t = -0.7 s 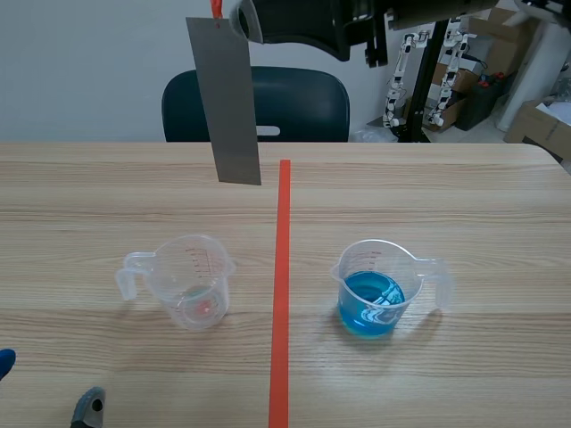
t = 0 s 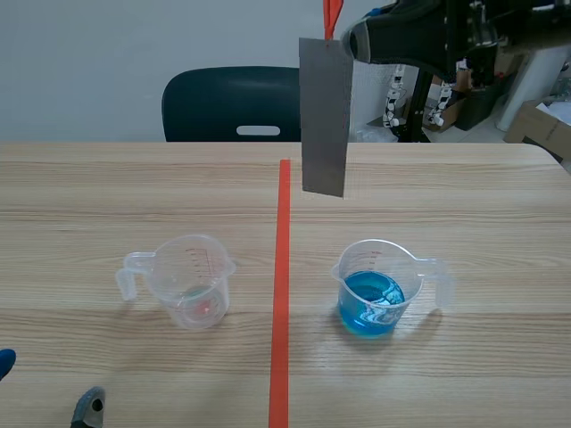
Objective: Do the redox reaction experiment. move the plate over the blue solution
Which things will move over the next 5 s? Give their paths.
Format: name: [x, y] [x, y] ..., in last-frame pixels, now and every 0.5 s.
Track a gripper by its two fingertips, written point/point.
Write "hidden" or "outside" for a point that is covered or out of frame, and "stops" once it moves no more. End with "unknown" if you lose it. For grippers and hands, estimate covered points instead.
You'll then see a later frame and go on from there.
grey metal plate: [325, 113] [338, 92] [335, 76] [258, 96] [256, 108] [367, 113] [423, 137] [439, 144] [442, 151] [443, 160] [444, 164]
robot's left gripper: [14, 361]/[89, 395] [8, 367]/[82, 403] outside outside outside outside [24, 129]/[24, 129] [105, 170]/[105, 170] [203, 192]/[203, 192] [241, 202]/[241, 202] [294, 201]/[294, 201]
robot's right gripper: [355, 35]/[355, 35] outside outside [244, 21]/[244, 21] [273, 31]/[273, 31] outside [483, 62]/[483, 61] [516, 81]/[516, 80] [520, 63]/[520, 62] [513, 89]/[513, 88] [513, 87]/[513, 87]

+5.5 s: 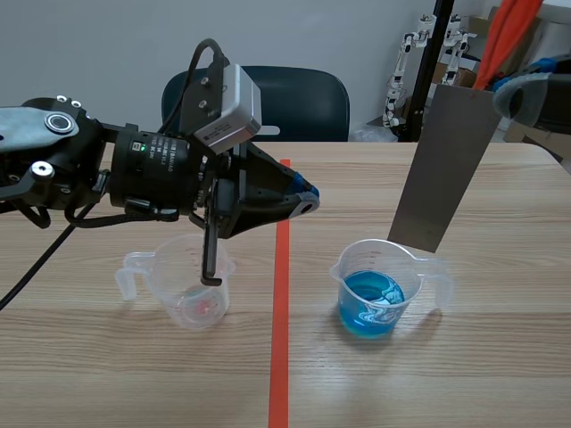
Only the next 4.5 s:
robot's left gripper: [312, 202]/[312, 202] [326, 204]/[326, 204] [337, 201]/[337, 201] stops

